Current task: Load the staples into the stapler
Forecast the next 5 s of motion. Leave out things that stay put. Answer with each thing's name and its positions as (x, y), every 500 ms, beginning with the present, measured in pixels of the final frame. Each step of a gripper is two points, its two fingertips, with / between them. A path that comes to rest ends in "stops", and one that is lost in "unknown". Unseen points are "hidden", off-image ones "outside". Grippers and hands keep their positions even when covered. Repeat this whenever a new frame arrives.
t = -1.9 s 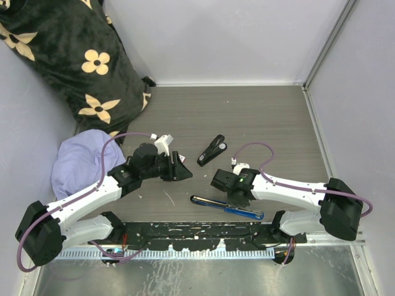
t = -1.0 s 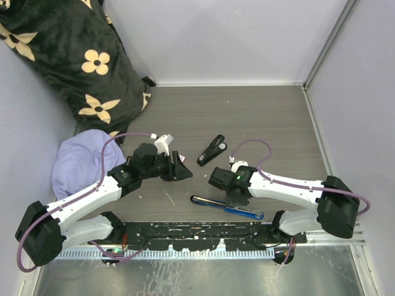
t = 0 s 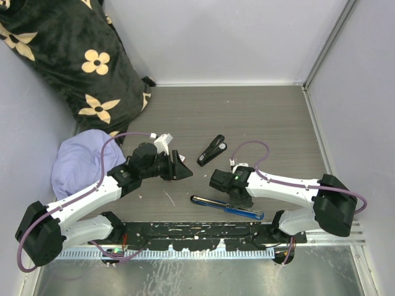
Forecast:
robot's left gripper: (185, 172)/(192, 172) (175, 168)/(187, 168) (169, 170)/(176, 171) (170, 175)/(174, 175) (167, 172)/(174, 171) (168, 176)/(172, 174) (169, 175)/(172, 174) (170, 175)/(172, 174) (170, 175)/(172, 174) (171, 175)/(171, 175) (172, 164)/(173, 164)
robot's right gripper: (239, 206)/(246, 206) (231, 188)/(241, 187) (235, 166)/(243, 165) (235, 170)/(243, 170) (234, 171)/(242, 170) (230, 171)/(238, 171) stops

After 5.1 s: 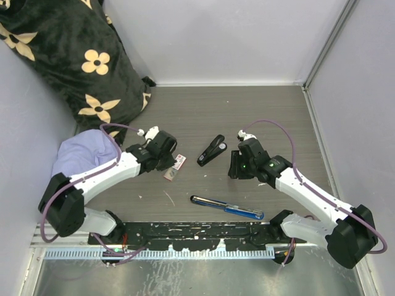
small silver staple strip: (173, 173) (173, 173) (173, 173) (173, 173) (173, 173) (173, 173) (173, 173) (173, 173) (175, 170) (196, 163) (200, 164)
robot's left gripper: (172, 163)/(172, 163) (169, 173)/(171, 172) (170, 174)/(172, 173) (170, 175)/(172, 174) (169, 175)/(171, 174) (170, 175)/(171, 174) (170, 174)/(172, 173) (171, 174)/(171, 174) (171, 167)/(172, 167) (195, 162)/(195, 162) (202, 163)/(202, 164)
robot's right gripper: (229, 173)/(237, 173) (227, 173)/(235, 174) (227, 174)/(235, 175) (227, 174)/(235, 175) (227, 175)/(235, 175) (227, 175)/(235, 175) (227, 175)/(235, 175) (227, 174)/(235, 175) (228, 174)/(236, 174) (209, 167)/(218, 165) (204, 168)/(208, 164)

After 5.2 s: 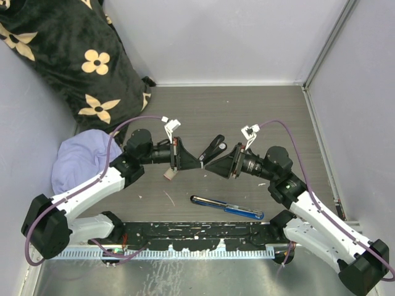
small silver staple strip: (202, 165) (201, 165) (201, 165) (201, 165) (200, 166) (200, 168) (195, 171) (181, 176) (177, 178) (177, 178) hidden
robot's left gripper: (202, 164)/(202, 164) (201, 163)/(201, 164) (201, 164)/(201, 164) (201, 165)/(202, 165) (202, 166)/(202, 166) (200, 166)/(201, 168) (197, 166)/(199, 168) (177, 169)/(184, 170) (167, 180)/(171, 178) (174, 177)/(178, 175) (174, 179)/(176, 177)
robot's right gripper: (206, 166)/(210, 162) (203, 164)/(205, 162) (202, 164)/(202, 162) (201, 165)/(200, 164) (201, 166)/(201, 165) (202, 167)/(202, 166) (203, 166)/(204, 165) (212, 164)/(215, 164) (216, 169)/(219, 169) (221, 167)/(225, 166) (226, 168)/(231, 166)

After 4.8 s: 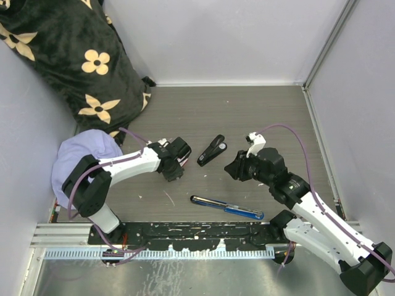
robot's left gripper: (175, 178)/(178, 176) (173, 178)/(176, 177) (174, 178)/(176, 177) (175, 177)/(178, 175) (176, 177)/(177, 176) (176, 177)/(176, 177) (188, 162)/(188, 162) (198, 157)/(199, 157) (203, 157)/(203, 157) (205, 159)/(205, 159) (206, 159)/(206, 159)
robot's right gripper: (225, 167)/(230, 166) (226, 168)/(231, 167) (226, 168)/(231, 167) (226, 168)/(230, 167) (226, 169)/(231, 168) (226, 169)/(230, 168) (218, 166)/(223, 165) (209, 165)/(212, 164) (209, 160)/(208, 156) (207, 157)/(206, 154) (206, 155)/(205, 153)

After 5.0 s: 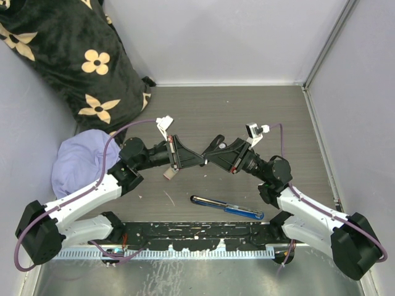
small silver staple strip: (206, 162) (206, 162) (206, 162) (207, 163) (208, 163) (211, 173) (214, 179) (215, 182) (216, 182) (216, 182) hidden
robot's left gripper: (206, 159)/(206, 159) (206, 159)/(206, 159) (206, 159)/(206, 159) (205, 160)/(206, 160) (181, 157)/(185, 157) (172, 163)/(179, 164) (169, 167)/(178, 168) (164, 166)/(175, 167) (182, 178)/(192, 179) (206, 183)/(214, 182) (210, 185)/(218, 184)
robot's right gripper: (206, 155)/(205, 153) (206, 155)/(205, 154) (207, 155)/(206, 154) (207, 156)/(207, 154) (208, 154)/(209, 153) (211, 169)/(213, 169) (212, 176)/(215, 176) (213, 179)/(219, 178) (221, 166)/(231, 166) (246, 149)/(257, 152) (249, 147)/(260, 149)

